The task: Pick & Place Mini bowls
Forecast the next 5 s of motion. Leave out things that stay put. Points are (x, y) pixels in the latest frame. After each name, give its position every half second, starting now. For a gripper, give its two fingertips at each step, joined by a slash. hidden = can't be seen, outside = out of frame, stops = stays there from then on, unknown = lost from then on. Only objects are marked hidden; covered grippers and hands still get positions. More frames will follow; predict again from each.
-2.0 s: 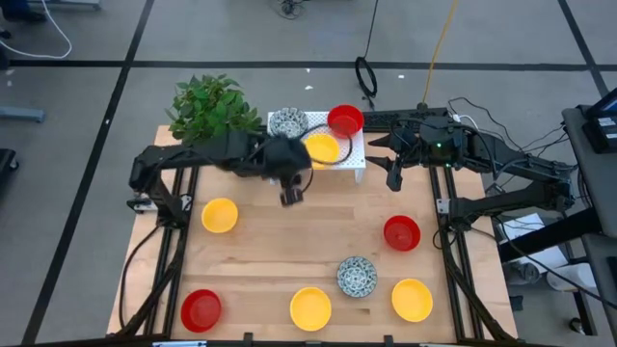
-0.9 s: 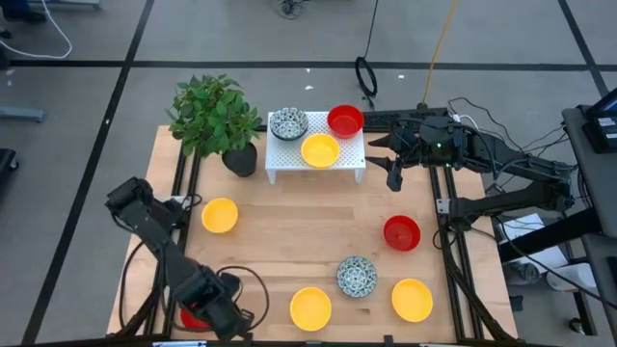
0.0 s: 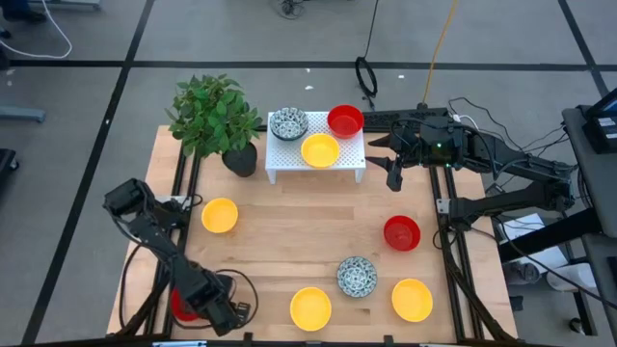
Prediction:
red mini bowl: (190, 301) (190, 300) (190, 300) (188, 300) (188, 298) (196, 284) (233, 248) (267, 217) (293, 207) (305, 207) (311, 210)
robot's left gripper: (219, 320)/(226, 322) (249, 303)/(255, 306) (230, 290)/(237, 292) (204, 298)/(212, 300) (205, 301)/(212, 303) (214, 300)/(214, 300) (253, 282)/(253, 283) (281, 217)/(281, 217) (305, 216)/(305, 216) (313, 219)/(315, 221) (318, 223)/(323, 229)

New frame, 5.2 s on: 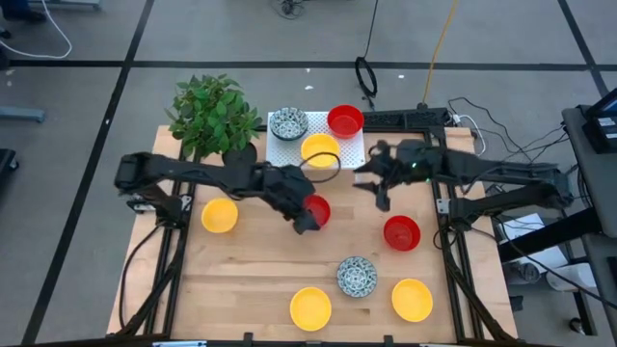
red mini bowl: (312, 211) (312, 211) (313, 212) (315, 213) (321, 211) (328, 195) (344, 142) (350, 112) (345, 116) stops
robot's left gripper: (315, 222)/(319, 229) (308, 209)/(309, 216) (312, 209)/(307, 215) (302, 211)/(289, 218) (297, 223)/(282, 231) (292, 231)/(276, 240) (307, 193)/(295, 204) (311, 174)/(302, 185) (313, 176)/(305, 187) (297, 210)/(298, 218) (227, 215)/(235, 223)
robot's right gripper: (352, 185)/(353, 173) (336, 215)/(335, 203) (321, 234)/(319, 221) (319, 235)/(317, 225) (321, 232)/(321, 232) (327, 207)/(327, 207) (341, 142)/(341, 142) (337, 123)/(337, 123) (333, 126)/(335, 123) (333, 125)/(338, 116) (331, 143)/(335, 132)

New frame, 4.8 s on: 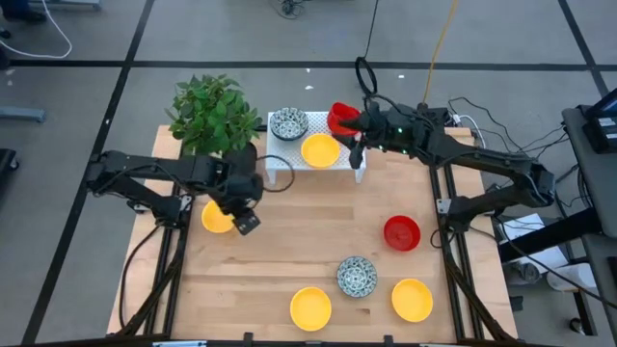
yellow mini bowl: (220, 215) (220, 215) (222, 218) (256, 225) (284, 226) (294, 222) (300, 220) (300, 220) (300, 220) (299, 220) (306, 210)
robot's left gripper: (243, 212)/(249, 220) (225, 222)/(233, 229) (228, 226)/(234, 231) (269, 236)/(269, 238) (304, 229)/(304, 230) (319, 215)/(320, 217) (272, 220)/(274, 226) (261, 216)/(266, 222) (258, 231)/(261, 238) (254, 240)/(256, 248) (254, 239)/(257, 248)
robot's right gripper: (332, 134)/(337, 124) (329, 150)/(334, 138) (329, 152)/(333, 141) (330, 150)/(335, 139) (332, 154)/(336, 143) (335, 159)/(339, 148) (334, 180)/(336, 169) (315, 220)/(315, 209) (305, 243)/(304, 232) (304, 238)/(302, 229) (308, 232)/(308, 232)

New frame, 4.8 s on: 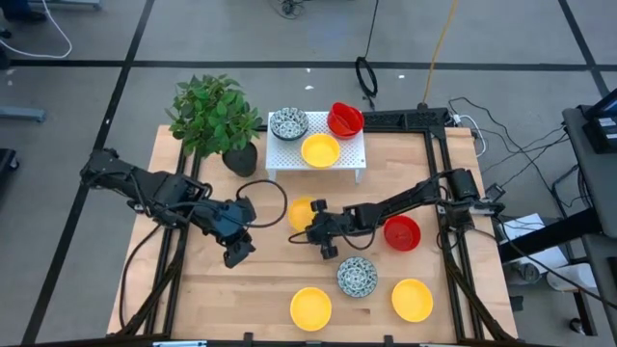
yellow mini bowl: (306, 215) (306, 202) (323, 140) (323, 142) stops
robot's left gripper: (254, 240)/(256, 249) (255, 238)/(257, 246) (261, 220)/(264, 229) (264, 205)/(269, 212) stops
robot's right gripper: (307, 233)/(307, 232) (305, 221)/(305, 221) (315, 158)/(315, 158) (316, 156)/(316, 156) (315, 162)/(315, 162) (314, 160)/(317, 151) (331, 114)/(339, 106) (329, 118)/(336, 110) (327, 121)/(333, 112) (343, 129)/(349, 119) (384, 213)/(387, 203)

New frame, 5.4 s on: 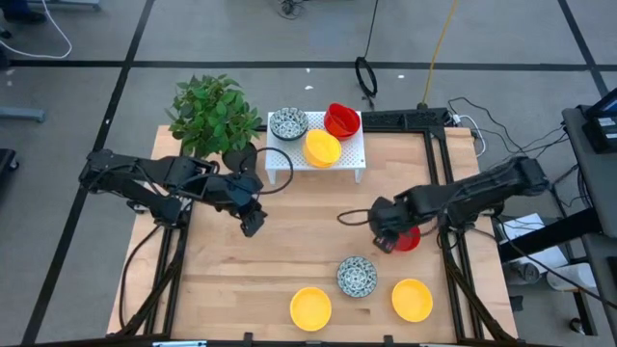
red mini bowl: (402, 233) (402, 233) (399, 228) (386, 201) (364, 151) (342, 104) (346, 105) (346, 109) (345, 113) stops
robot's left gripper: (264, 207)/(268, 214) (263, 213)/(266, 220) (261, 219)/(264, 227) (260, 221)/(263, 229) (264, 208)/(267, 216) (265, 193)/(270, 200) (265, 192)/(270, 199) (265, 192)/(270, 199) (265, 192)/(270, 199) (265, 192)/(270, 199) (267, 198)/(272, 205)
robot's right gripper: (387, 233)/(393, 224) (381, 236)/(388, 228) (383, 234)/(387, 229) (383, 224)/(383, 224) (356, 144)/(356, 144) (330, 116)/(330, 116) (335, 117)/(335, 117) (337, 123)/(337, 123) (336, 124)/(337, 123) (326, 121)/(332, 115) (344, 163)/(348, 154)

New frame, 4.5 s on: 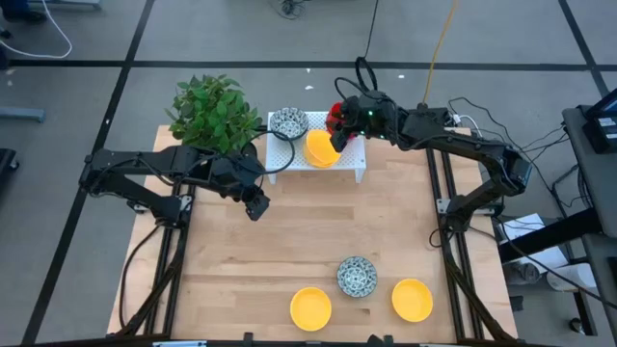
yellow mini bowl: (412, 300) (412, 300) (412, 300) (412, 300) (412, 300) (412, 300) (405, 287) (386, 255) (349, 203) (320, 167) (316, 149)
robot's left gripper: (265, 192)/(270, 199) (267, 198)/(272, 205) (284, 226)/(286, 235) (285, 252)/(285, 261) (281, 263)/(285, 271) (297, 274)/(301, 282) (296, 279)/(298, 286) (293, 255)/(295, 264) (276, 228)/(277, 237) (272, 210)/(274, 219) (270, 200)/(273, 208)
robot's right gripper: (326, 121)/(332, 115) (344, 163)/(348, 154) (376, 226)/(379, 216) (392, 260)/(396, 250) (414, 295)/(418, 286) (417, 286)/(419, 275) (413, 278)/(414, 277) (392, 242)/(392, 242) (359, 191)/(359, 191) (330, 139)/(330, 139) (326, 132)/(326, 132)

